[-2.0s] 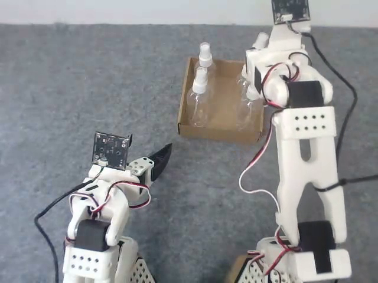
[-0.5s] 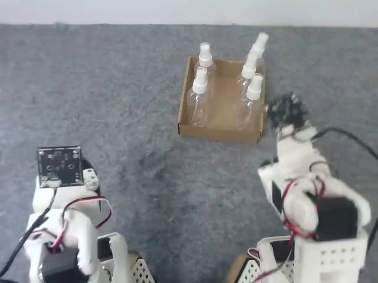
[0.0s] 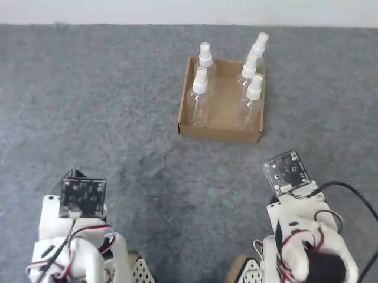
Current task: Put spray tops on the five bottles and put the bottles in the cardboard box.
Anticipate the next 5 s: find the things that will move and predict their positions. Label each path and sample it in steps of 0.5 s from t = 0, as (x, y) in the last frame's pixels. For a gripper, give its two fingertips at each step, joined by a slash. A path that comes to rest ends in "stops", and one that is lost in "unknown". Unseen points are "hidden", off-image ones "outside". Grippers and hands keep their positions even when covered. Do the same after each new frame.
left gripper: (72, 170)/(77, 170) (75, 172)/(80, 173) (82, 179)/(86, 179) (87, 184)/(92, 184) (90, 186)/(94, 186) stops
right gripper: (281, 193)/(275, 195) (282, 191)/(276, 193) (283, 188)/(278, 190) (285, 188)/(280, 189) (285, 192)/(279, 193) stops

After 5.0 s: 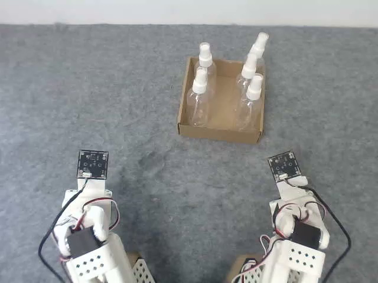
left gripper: (90, 186)/(94, 186) (79, 190)/(84, 190) (86, 188)/(90, 187) (90, 186)/(94, 186) stops

